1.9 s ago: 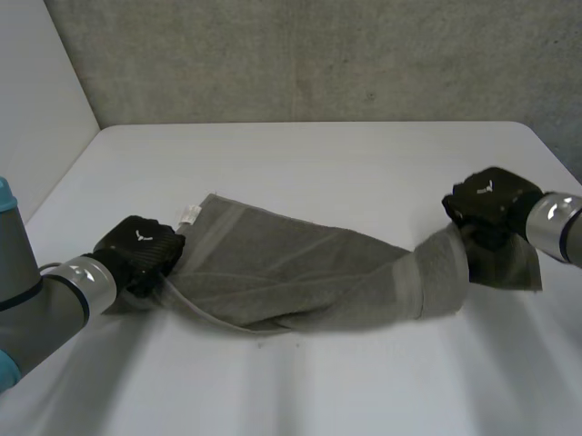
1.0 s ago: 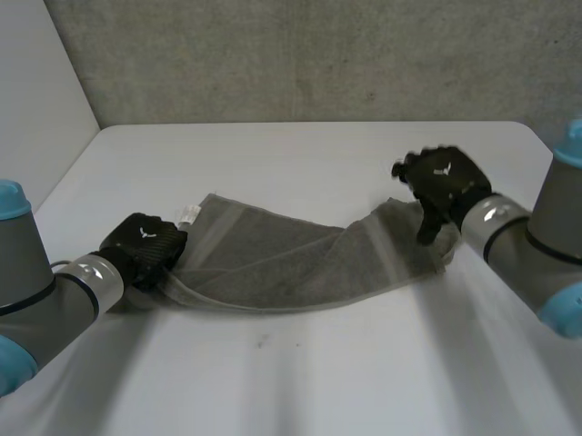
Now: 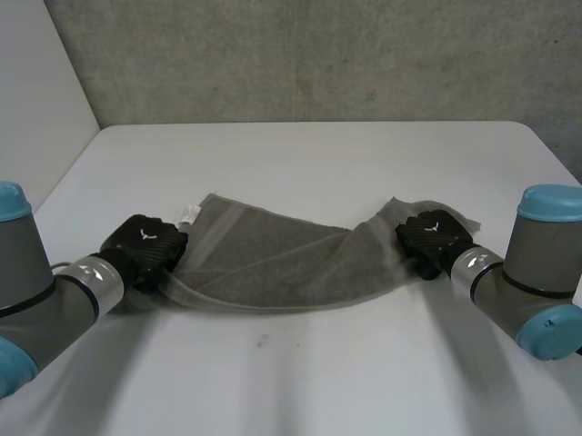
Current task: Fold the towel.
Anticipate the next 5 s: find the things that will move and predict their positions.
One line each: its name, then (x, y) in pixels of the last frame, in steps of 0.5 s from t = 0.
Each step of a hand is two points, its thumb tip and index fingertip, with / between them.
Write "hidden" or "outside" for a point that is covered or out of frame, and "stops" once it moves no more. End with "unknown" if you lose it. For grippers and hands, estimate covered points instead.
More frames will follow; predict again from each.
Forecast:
gray towel: (299, 257) (306, 241) (283, 276) (299, 182) (292, 146) (300, 181) (314, 230) (327, 278) (311, 175) (318, 209) (323, 242)
left hand: (160, 280)/(181, 250) (130, 236)/(152, 202) (122, 233)/(145, 199) (133, 92)/(146, 60) (142, 125)/(143, 89) (167, 169)/(170, 136) (195, 204)/(204, 174) (224, 238)/(239, 213) (197, 178)/(213, 150) (212, 252)/(228, 227) (203, 292)/(226, 235)
right hand: (419, 269)/(403, 245) (475, 235)/(453, 208) (522, 260)/(489, 223) (509, 94)/(492, 61) (472, 124)/(454, 90) (462, 175)/(443, 144) (459, 216)/(440, 190) (457, 258)/(437, 235) (479, 179)/(460, 146) (490, 238)/(469, 204) (505, 273)/(484, 241)

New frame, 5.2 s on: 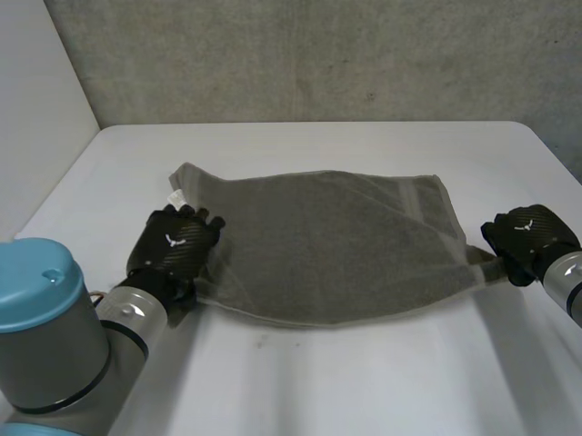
gray towel: (324, 245) (325, 246) (324, 243) (335, 245) (339, 265) (337, 254) (332, 250) (326, 251) (323, 250) (321, 250) (399, 264)
left hand: (194, 296)/(221, 223) (166, 311)/(169, 244) (166, 310)/(177, 287) (124, 299)/(153, 257) (176, 259)/(191, 236) (202, 219)/(213, 202) (190, 206)/(204, 183) (171, 201)/(189, 168) (159, 218)/(182, 170) (151, 251)/(180, 182) (145, 255)/(178, 179)
right hand: (512, 275)/(491, 243) (518, 279)/(498, 246) (517, 282)/(495, 249) (564, 276)/(531, 239) (521, 259)/(498, 229) (479, 214)/(465, 191) (489, 234)/(470, 195) (511, 271)/(484, 211) (517, 280)/(491, 226) (512, 271)/(493, 238) outside

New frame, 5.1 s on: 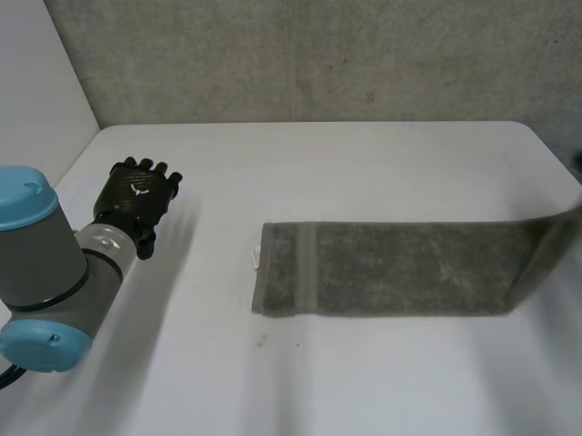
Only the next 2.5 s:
gray towel: (418, 267) (367, 265) (360, 266) (360, 266) (357, 265) (350, 267)
left hand: (145, 254)/(177, 178) (149, 256)/(183, 178) (219, 267)/(260, 184) (319, 293)/(364, 212) (282, 279)/(307, 207) (256, 287)/(279, 210)
right hand: outside (336, 253)/(305, 205) (359, 286)/(326, 216) (435, 301)/(407, 228) (437, 302)/(414, 251) (446, 284)/(427, 249)

